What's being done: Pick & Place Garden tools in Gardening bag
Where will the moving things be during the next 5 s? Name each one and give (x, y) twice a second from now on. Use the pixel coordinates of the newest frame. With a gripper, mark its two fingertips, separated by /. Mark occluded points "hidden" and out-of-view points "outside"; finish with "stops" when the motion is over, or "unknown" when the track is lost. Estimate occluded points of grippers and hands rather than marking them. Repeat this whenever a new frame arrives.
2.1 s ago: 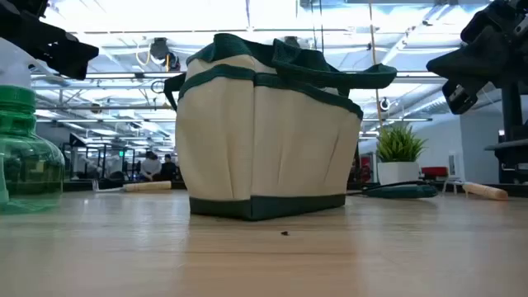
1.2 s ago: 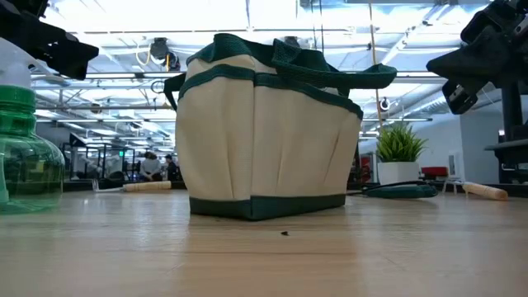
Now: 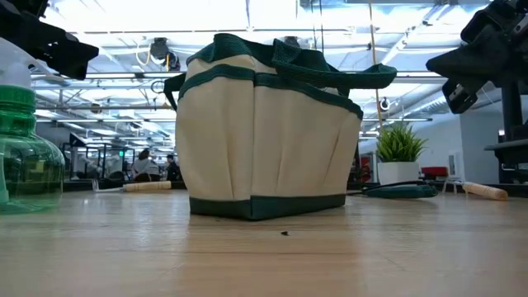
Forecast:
robot's left gripper: (99, 52)/(66, 36) (99, 52)/(66, 36) (99, 52)/(66, 36) (99, 49)/(66, 31) (101, 35)/(68, 13) (101, 36)/(68, 12) (107, 45)/(81, 24) (117, 62)/(102, 47) (116, 63)/(102, 48) (116, 64)/(102, 50) (115, 71)/(100, 58)
robot's right gripper: (428, 62)/(427, 62) (424, 65)/(423, 65) (424, 65)/(423, 65) (424, 65)/(423, 65) (421, 46)/(421, 46) (421, 32)/(421, 32) (413, 40)/(413, 40) (387, 31)/(387, 31) (337, 43)/(337, 43) (298, 79)/(299, 79) (282, 105)/(283, 108)

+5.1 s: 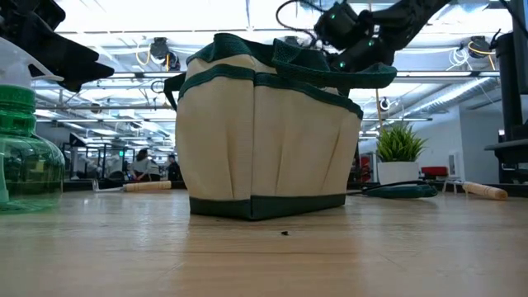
robot's right gripper: (282, 113)/(284, 117) (279, 146)/(287, 149) (276, 177)/(286, 177) (280, 189)/(289, 189) (281, 189)/(288, 189) (282, 186)/(284, 186) (276, 151)/(278, 152) (272, 83)/(273, 84) (268, 19)/(268, 22) outside (274, 38)/(273, 41)

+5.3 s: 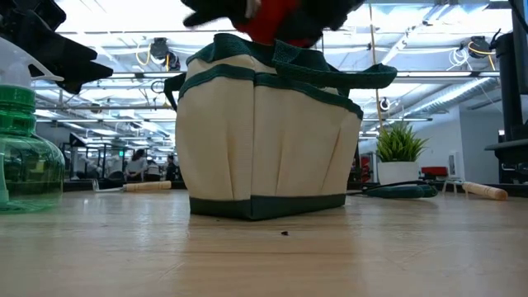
red and black gardening gloves: (248, 12) (244, 21) (249, 26) (257, 29) (266, 36) (272, 73) (270, 80) (270, 82) stops
beige and green gardening bag: (268, 130) (268, 130) (268, 130) (268, 130) (268, 130) (267, 130) (262, 132) (260, 132) (258, 132) stops
robot's right gripper: (275, 38)/(274, 41) (283, 62)/(282, 63) (286, 65)/(284, 63) (284, 49)/(281, 45) (288, 44)/(285, 40) (280, 83)/(276, 79) (274, 77)/(267, 69) (272, 76)/(261, 62) (272, 76)/(261, 62) (271, 76)/(262, 62) (276, 78)/(261, 56)

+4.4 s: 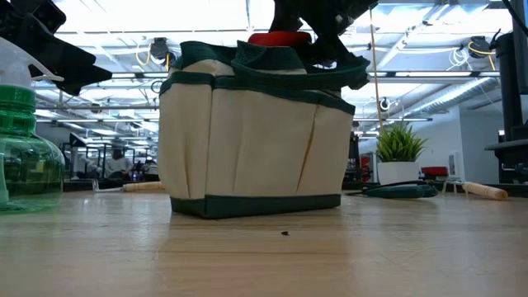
robot's left gripper: (113, 75)/(97, 61) (113, 75)/(97, 61) (113, 75)/(97, 61) (113, 74)/(98, 56) (113, 74)/(98, 56) (116, 48)/(101, 23) (116, 38)/(99, 10) (115, 25)/outside (125, 18)/outside (141, 4)/outside (126, 6)/outside
robot's right gripper: (271, 76)/(262, 62) (275, 77)/(261, 57) (282, 76)/(263, 47) (290, 35)/(289, 14) (318, 38)/(323, 29) (339, 53)/(343, 52) (353, 32)/(353, 47) (377, 17)/(374, 37) (390, 22)/(385, 44) (395, 41)/(391, 63) (399, 50)/(394, 71)

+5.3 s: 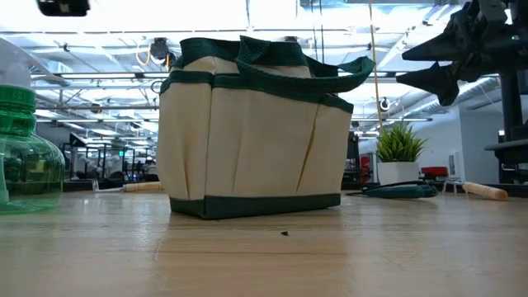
green spray bottle: (16, 139) (16, 139) (16, 139) (16, 139) (16, 139) (16, 139) (16, 139) (16, 139) (17, 139) (17, 137) (41, 115)
robot's left gripper: (92, 10)/outside outside outside (11, 36)/outside (13, 58)/outside (25, 64)/(6, 15) (21, 68)/(10, 25) (12, 92)/outside (8, 96)/outside (4, 92)/(2, 90) (9, 74)/(6, 71)

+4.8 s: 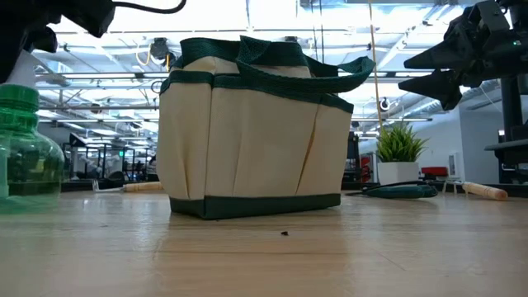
green spray bottle: (17, 135) (89, 74) (161, 13) (227, 5) (258, 18) (251, 43) (258, 50) (259, 54) hidden hidden hidden
robot's left gripper: outside (38, 20)/(37, 13) outside outside (226, 1)/outside (220, 24)/(222, 18) (235, 31)/(237, 25) (235, 60)/(236, 55) (245, 83)/(246, 79) (244, 87)/(246, 80) (244, 88)/(246, 79)

